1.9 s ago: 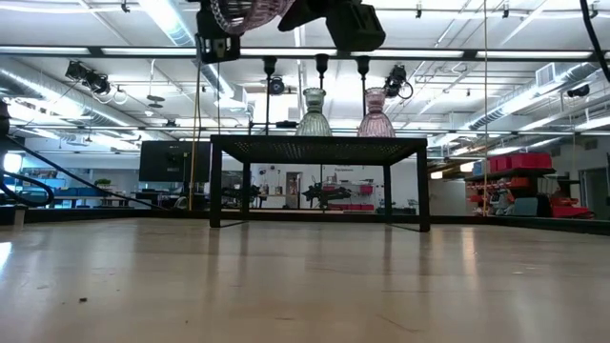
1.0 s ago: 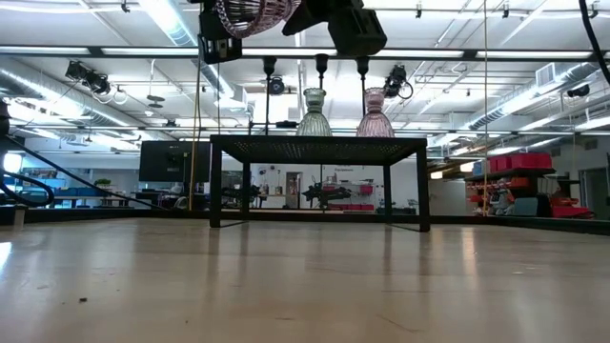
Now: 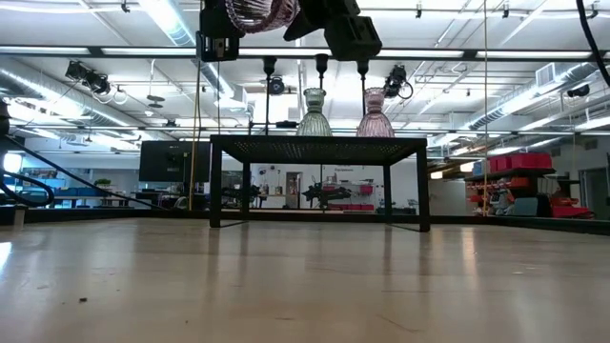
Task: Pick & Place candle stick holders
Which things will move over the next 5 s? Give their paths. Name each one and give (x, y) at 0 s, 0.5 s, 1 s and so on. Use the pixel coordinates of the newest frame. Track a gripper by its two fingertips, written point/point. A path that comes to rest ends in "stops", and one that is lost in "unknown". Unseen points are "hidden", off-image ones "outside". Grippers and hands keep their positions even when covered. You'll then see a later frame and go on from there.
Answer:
pink ribbed glass candlestick holder: (265, 3) (263, 1) (260, 0) (252, 0) (245, 1) (231, 5) (213, 12) (226, 20) (232, 28) (218, 42) (228, 86)
robot's left gripper: (259, 15)/outside (255, 18)/outside (264, 35)/outside (276, 18)/outside (274, 16)/outside (257, 8)/outside (239, 14)/outside (245, 31)/(246, 18) (252, 25)/(255, 14) (230, 39)/(230, 28) (237, 75)/(237, 69)
robot's right gripper: (287, 37)/(280, 19) (287, 35)/(281, 16) (286, 31)/(279, 13) (288, 26)/(282, 7) (295, 29)/outside (307, 29)/outside (325, 38)/(324, 8) (376, 90)/(380, 69) (403, 103)/(411, 88) (455, 133)/(461, 116) (446, 123)/(461, 113)

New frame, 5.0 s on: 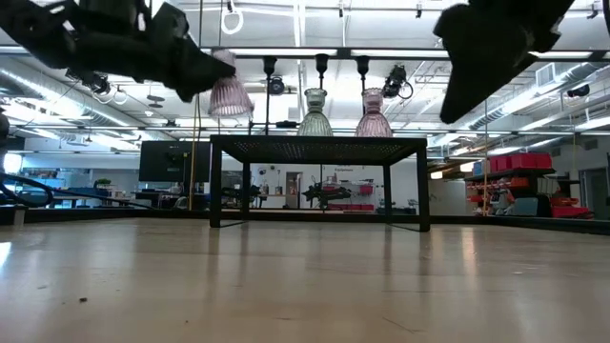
pink ribbed glass candlestick holder: (228, 86) (251, 109) (253, 106) (260, 116) stops
robot's left gripper: (237, 75)/(237, 69) (261, 101)/(260, 96) (262, 100)/(262, 95) (268, 114)/(269, 109) (268, 117)/(268, 109) (269, 114)/(270, 107) (269, 112)/(270, 104) (270, 103)/(271, 95) (270, 101)/(270, 92) (270, 91)/(271, 76) (260, 73)/(261, 56)
robot's right gripper: (446, 123)/(461, 113) (447, 158)/(462, 149) (403, 162)/(419, 166) (386, 164)/(402, 167) (386, 163)/(401, 166) (379, 158)/(394, 162) stops

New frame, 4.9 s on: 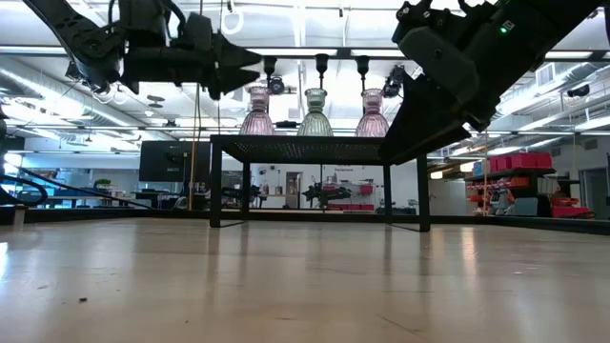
robot's left gripper: (263, 77)/(265, 61) (238, 62)/(237, 43) (197, 82)/(198, 63) (179, 121)/(177, 110) (177, 112)/(174, 104) (174, 118)/(169, 109) stops
robot's right gripper: (378, 157)/(393, 161) (378, 157)/(393, 161) (377, 156)/(391, 160) (366, 155)/(379, 161) (385, 113)/(391, 129) (421, 132)/(426, 146) (428, 138)/(433, 149) (429, 136)/(430, 148) (429, 136)/(430, 148) (428, 133)/(430, 146) (437, 71)/(436, 93)

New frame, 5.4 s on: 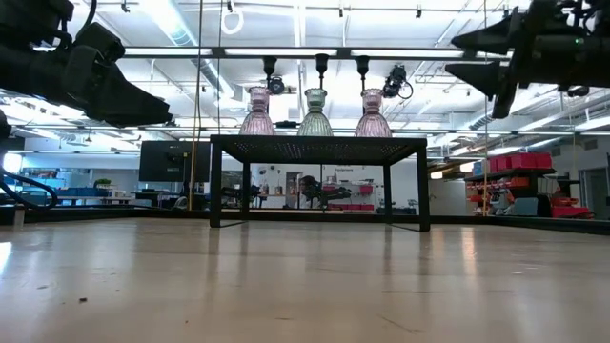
robot's left gripper: (173, 119)/(170, 111) (173, 119)/(170, 111) (173, 119)/(170, 111) (173, 119)/(170, 111) (173, 119)/(170, 111) (173, 119)/(170, 111) (173, 118)/(170, 110) (173, 118)/(170, 110) (155, 75)/(125, 52) (158, 80)/(132, 57) (158, 80)/(132, 57)
robot's right gripper: (449, 42)/(445, 67) outside/(470, 29) outside outside outside (528, 59)/(498, 78) stops

